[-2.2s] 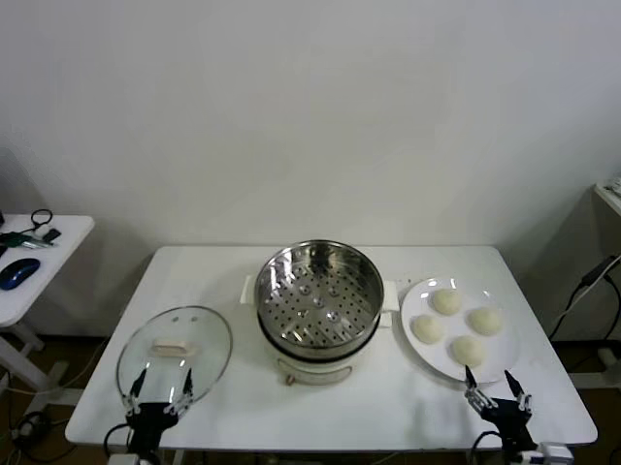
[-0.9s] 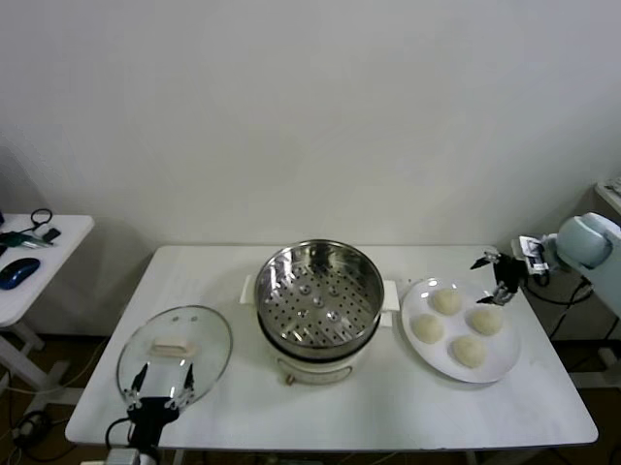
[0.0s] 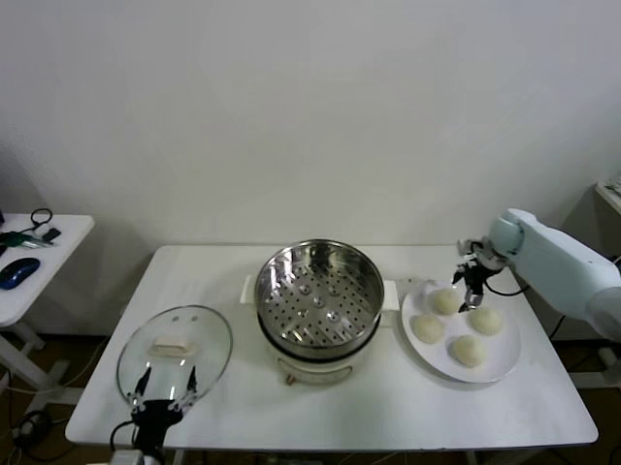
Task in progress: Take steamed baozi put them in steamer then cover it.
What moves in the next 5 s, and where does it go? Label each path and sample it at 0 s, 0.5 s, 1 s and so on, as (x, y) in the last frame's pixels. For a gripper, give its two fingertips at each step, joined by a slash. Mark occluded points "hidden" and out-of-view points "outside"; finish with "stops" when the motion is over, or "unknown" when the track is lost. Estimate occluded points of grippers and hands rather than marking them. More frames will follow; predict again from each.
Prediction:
white baozi: (445, 301) (421, 277) (397, 253) (373, 229) (345, 249) (317, 269) stops
robot's right gripper: (456, 286)/(461, 314) (449, 288)/(452, 310) (436, 253)/(443, 274) (354, 228)/(378, 245) (320, 256)/(345, 263) (308, 266)/(333, 272) (306, 254)/(341, 265) (399, 232)/(424, 261) (435, 288)/(446, 321) (429, 311)/(435, 343) (430, 316)/(434, 339)

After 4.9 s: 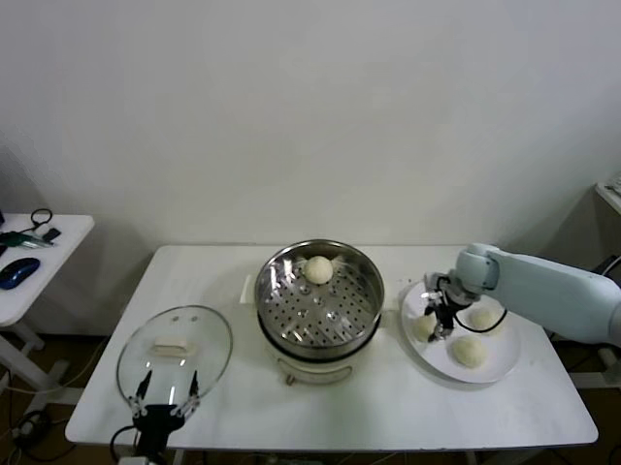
white baozi: (427, 328) (425, 278) (337, 261) (305, 274) (288, 294) (284, 298) stops
white baozi: (469, 351) (469, 351) (469, 351) (469, 351) (469, 351) (469, 351) (469, 351) (469, 351) (469, 351) (465, 344) (422, 334)
robot's right gripper: (430, 319)/(434, 342) (420, 255)/(425, 279) (328, 242)/(331, 270) (295, 272)/(299, 298) (288, 282)/(292, 310) (308, 266)/(316, 300) (423, 267)/(435, 302) (465, 312)/(476, 347) (471, 332)/(480, 367) (466, 335)/(474, 363) (422, 258)/(441, 283)

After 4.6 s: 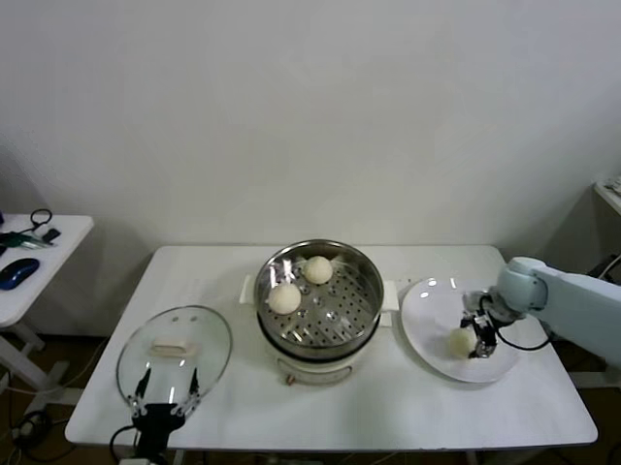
white baozi: (464, 343) (411, 332) (359, 321) (323, 320) (317, 330) stops
white baozi: hidden hidden hidden (485, 321) (485, 321) (485, 321) (485, 321) (485, 321) (480, 315) (455, 284) (430, 253)
robot's left gripper: (149, 368)/(194, 367) (149, 367)/(194, 367) (147, 367)/(192, 367) (143, 371)/(189, 370) (141, 372)/(187, 370) (141, 369)/(187, 368) (140, 370)/(186, 368) (141, 376)/(187, 374) (140, 377)/(185, 375) (142, 375)/(187, 373) (142, 368)/(187, 366)
robot's right gripper: (463, 328)/(472, 356) (403, 242)/(424, 266) (326, 284)/(360, 293) (308, 324)/(341, 325) (300, 320)/(340, 322) (373, 242)/(408, 261) (467, 260)/(487, 290) (489, 299)/(504, 330) (484, 306)/(495, 334) (484, 298)/(492, 323) (439, 242)/(449, 267)

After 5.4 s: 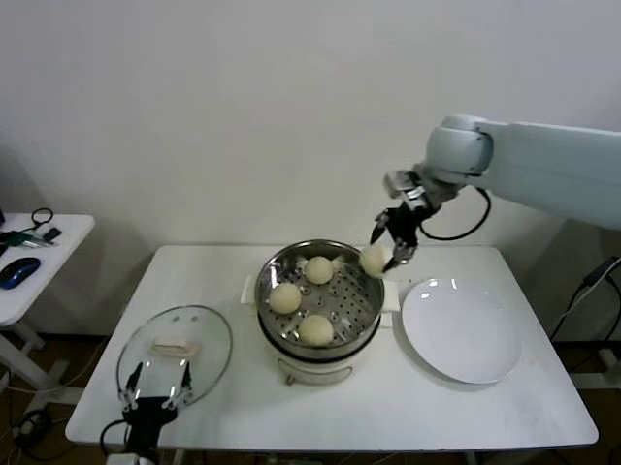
white baozi: (376, 260) (358, 287) (354, 295) stops
robot's left gripper: (140, 362)/(186, 361) (138, 362)/(184, 361) (138, 363)/(184, 362) (138, 363)/(183, 361) (139, 350)/(185, 349) (128, 338)/(175, 342) (106, 325)/(144, 338) (141, 338)/(157, 356) (156, 333)/(166, 351) (160, 327)/(167, 341) (167, 331)/(168, 334)
robot's right gripper: (376, 246)/(388, 274) (355, 276)/(364, 304) (351, 282)/(361, 311) (338, 240)/(342, 275) (370, 175)/(349, 205) (455, 202)/(422, 217) (498, 307)/(463, 311) (510, 339)/(472, 339) (517, 355)/(479, 354) (517, 363)/(479, 360) (516, 363)/(478, 360)

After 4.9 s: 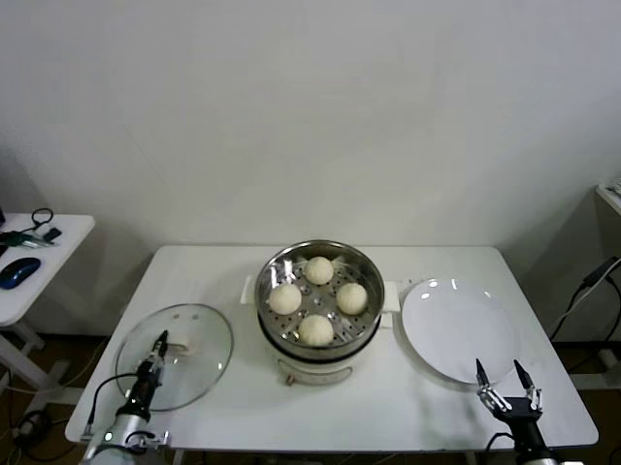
glass lid with cream handle: (175, 357) (158, 323) (141, 289) (214, 289) (288, 290) (321, 293) stops
robot's left gripper: (165, 331)/(168, 336) (157, 324)/(158, 325) (117, 267)/(119, 268) (186, 241)/(188, 243) (274, 248)/(275, 251) (317, 259)/(317, 261) (316, 261)/(316, 263) (317, 263)/(317, 265) (310, 250)/(314, 267) (294, 252)/(309, 281) (213, 248)/(252, 270)
robot's right gripper: (516, 362)/(477, 360) (519, 359)/(480, 356) (524, 362)/(484, 358) (521, 357)/(481, 354) (523, 353)/(483, 349) (533, 353)/(492, 349) (538, 356)/(497, 351) (540, 358)/(498, 353) (536, 357)/(495, 353) (528, 358)/(487, 353) (524, 351)/(484, 347)

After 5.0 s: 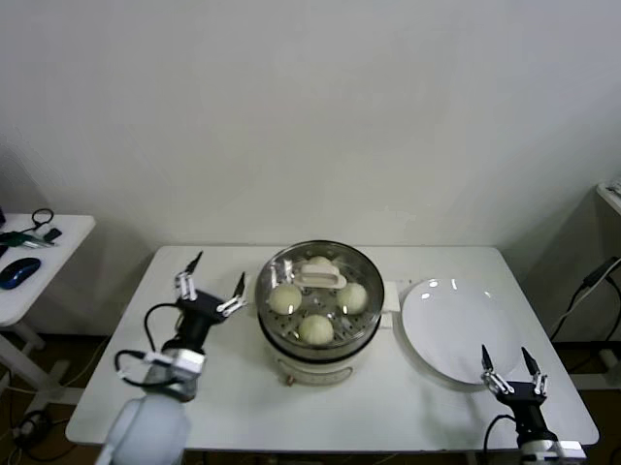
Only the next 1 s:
robot's left gripper: (213, 248)/(252, 270) (163, 302)/(206, 311) (149, 333)/(190, 336)

